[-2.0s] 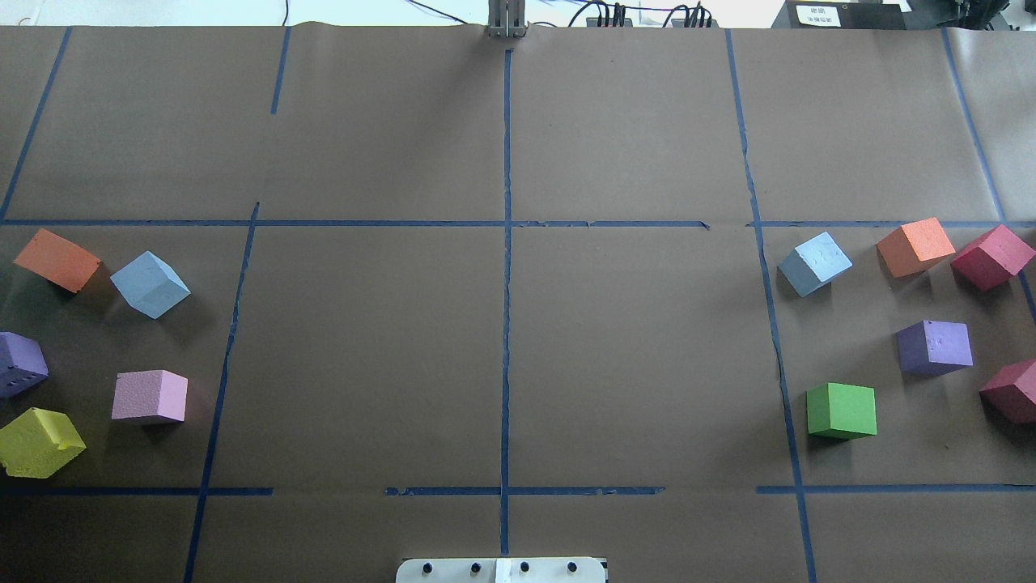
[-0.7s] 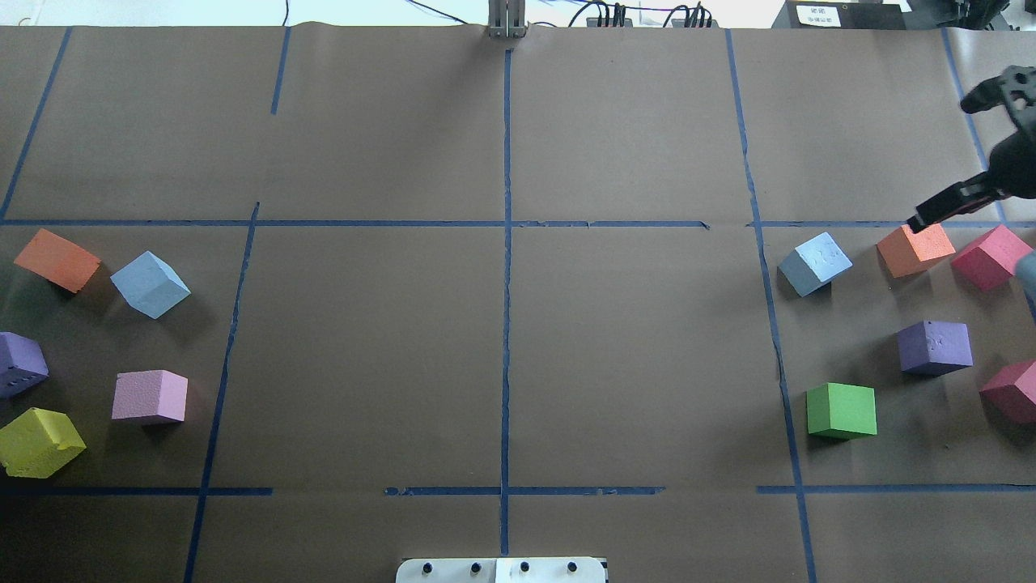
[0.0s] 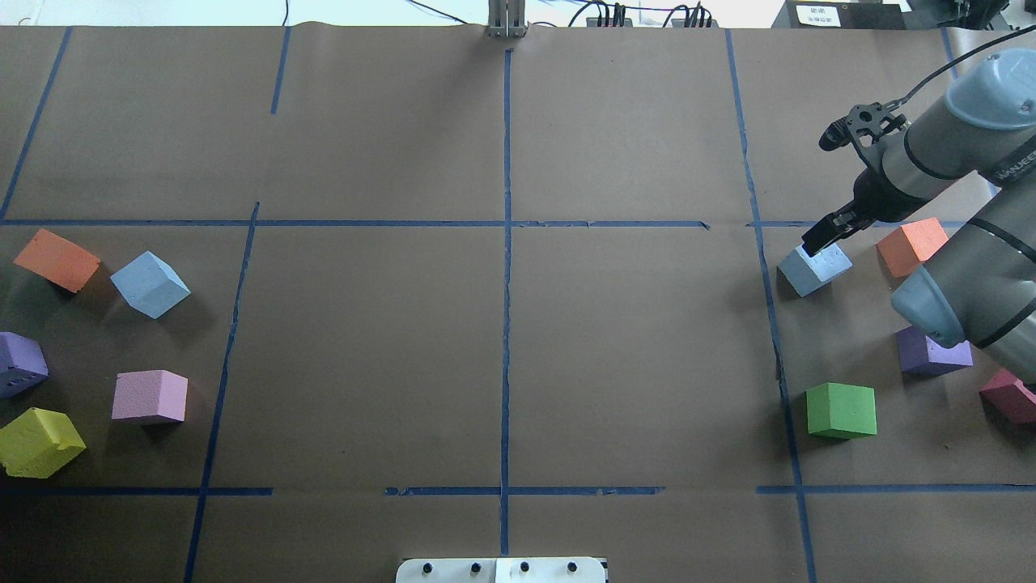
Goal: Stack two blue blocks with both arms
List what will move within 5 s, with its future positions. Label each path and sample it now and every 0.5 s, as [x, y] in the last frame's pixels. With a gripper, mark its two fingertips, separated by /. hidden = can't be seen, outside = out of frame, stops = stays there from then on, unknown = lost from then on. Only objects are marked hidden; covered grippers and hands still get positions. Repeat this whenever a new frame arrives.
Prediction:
light blue block: [814, 264] [814, 264] [772, 253] [725, 241] [637, 238] [518, 254] [497, 269] stops
robot's right gripper: [806, 251]/[853, 226] [799, 278]/[845, 253] [796, 286]/[829, 268] [757, 253]/[787, 242] [616, 247]/[651, 245] [495, 266]/[531, 268] [480, 283]/[517, 285] [457, 261]/[517, 264] [501, 188]/[566, 192] [720, 144]/[782, 135] [973, 156]/[1027, 135]

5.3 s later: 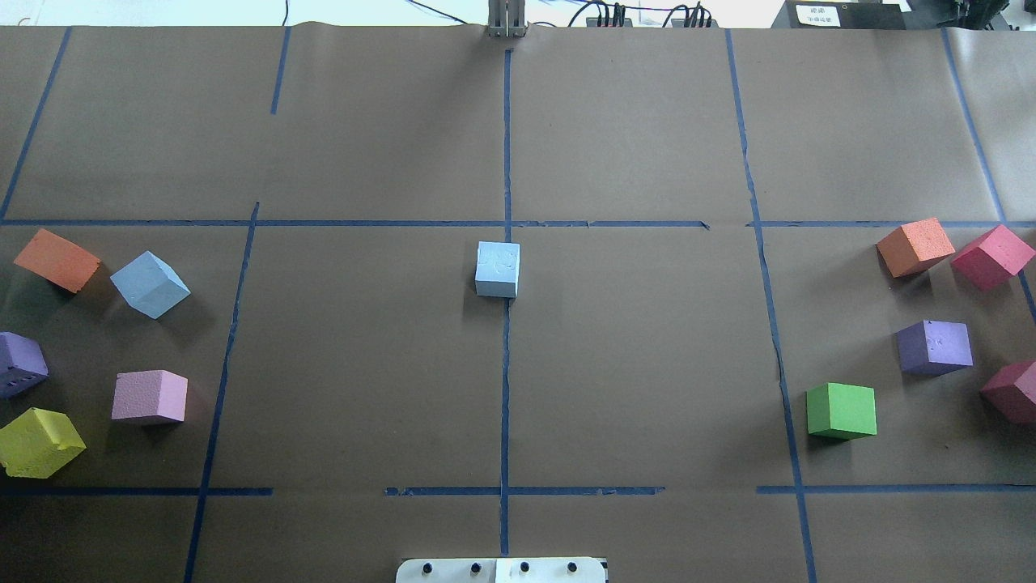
light blue block: [151, 283] [151, 283] [151, 283] [151, 283] [151, 283] [161, 280] [227, 255] [294, 228] [416, 244] [496, 256] [492, 254]
robot's left gripper: outside outside/[50, 231] [89, 240]/[133, 271] [104, 257]/[145, 289] [122, 275]/[160, 306] [145, 278]/[172, 299] [188, 248]/[215, 262] [307, 238]/[342, 238] [441, 262]/[479, 261] [481, 267]/[518, 268] [474, 264]/[510, 265]

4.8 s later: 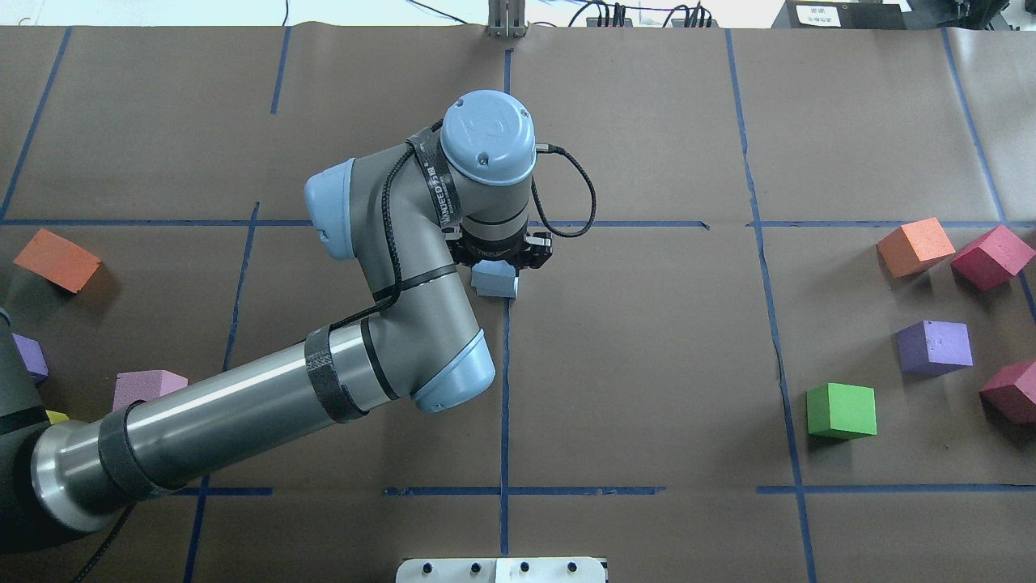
robot's left gripper: [477, 268]/[513, 271] [471, 253]/[506, 254] [477, 254]/[513, 254] [482, 261]/[517, 261] [473, 261]/[520, 260] [459, 241]/[523, 239] [345, 207]/[412, 213] [97, 172]/[160, 194] outside outside outside

